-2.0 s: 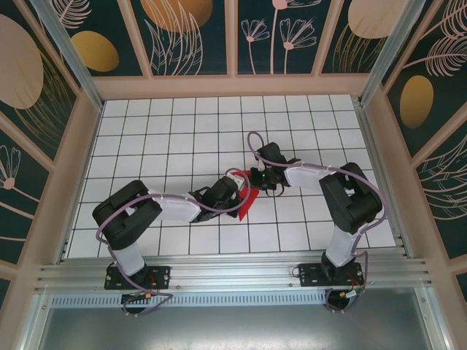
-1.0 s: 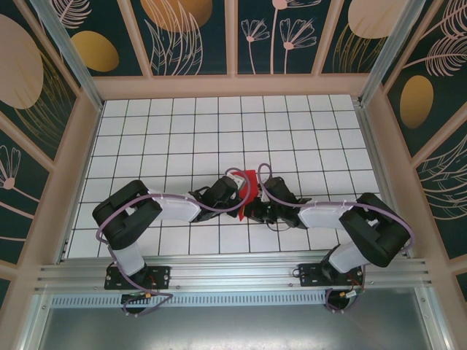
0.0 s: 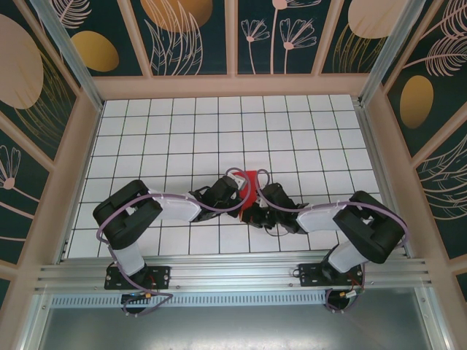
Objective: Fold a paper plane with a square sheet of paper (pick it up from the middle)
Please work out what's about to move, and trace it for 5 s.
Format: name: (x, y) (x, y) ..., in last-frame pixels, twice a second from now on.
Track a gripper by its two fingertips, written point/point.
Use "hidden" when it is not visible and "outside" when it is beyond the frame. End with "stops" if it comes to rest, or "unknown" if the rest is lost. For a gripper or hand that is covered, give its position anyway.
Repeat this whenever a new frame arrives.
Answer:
robot's right gripper: (242, 218)/(242, 218) (243, 217)/(244, 217) (242, 217)/(243, 217) (248, 202)/(249, 202) (246, 206)/(247, 207) (248, 200)/(249, 201) (251, 195)/(252, 196) (252, 195)/(253, 196) (256, 193)/(257, 194) (259, 188)/(260, 188) (261, 191)/(263, 192)

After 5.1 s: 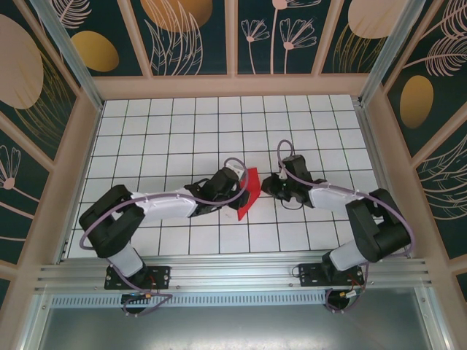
robot's left gripper: (236, 191)/(245, 195) (246, 183)/(247, 183) (246, 196)/(246, 196) (243, 200)/(243, 200) (241, 202)/(241, 202) (241, 202)/(241, 202) (241, 201)/(241, 201) (240, 201)/(240, 201) (237, 198)/(240, 199) (227, 205)/(235, 206) (233, 207)/(242, 211)
robot's right gripper: (262, 187)/(264, 188) (266, 188)/(272, 192) (261, 194)/(268, 198) (254, 193)/(262, 196) (251, 190)/(259, 194) (253, 188)/(261, 192) (253, 187)/(262, 192) (249, 191)/(255, 194) (249, 194)/(250, 194) stops

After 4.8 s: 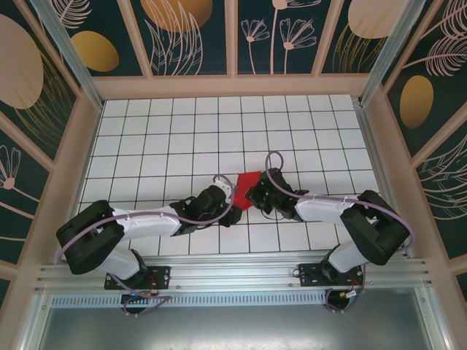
robot's right gripper: (247, 195)/(248, 196) (248, 195)/(249, 195) (248, 194)/(249, 195) (248, 194)/(249, 195) (247, 194)/(249, 196) (248, 188)/(256, 194) (260, 186)/(265, 189) (250, 199)/(252, 199) (247, 198)/(247, 198) stops

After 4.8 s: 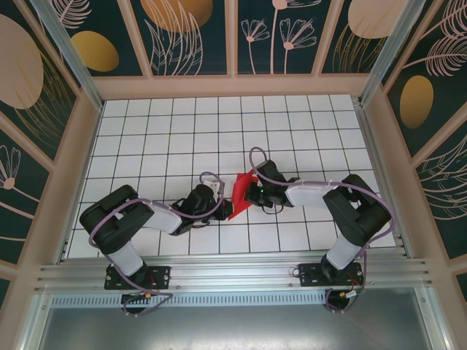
robot's right gripper: (247, 198)/(247, 198) (247, 198)/(247, 198) (247, 198)/(248, 198) (239, 192)/(240, 192) (239, 194)/(240, 194) (240, 194)/(240, 194) (240, 194)/(241, 194) (239, 191)/(239, 191) (238, 190)/(239, 190) (238, 192)/(239, 192) (239, 185)/(240, 185)

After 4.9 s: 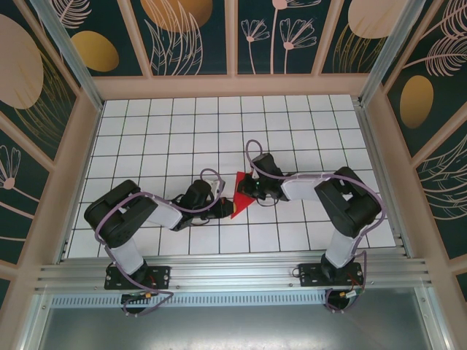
robot's left gripper: (234, 208)/(234, 208) (235, 208)/(235, 208) (234, 208)/(234, 208) (233, 207)/(235, 207) (230, 199)/(231, 199) (237, 204)/(237, 204) (236, 207)/(236, 207) (235, 209)/(236, 209) (235, 204)/(236, 204) (236, 210)/(236, 210) (235, 211)/(235, 211)

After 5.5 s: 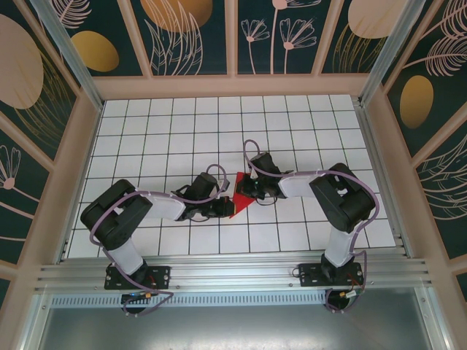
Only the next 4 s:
robot's left gripper: (234, 212)/(235, 212) (232, 215)/(232, 215) (229, 217)/(229, 217) (225, 221)/(225, 221) (237, 202)/(237, 202) (234, 207)/(234, 207) stops

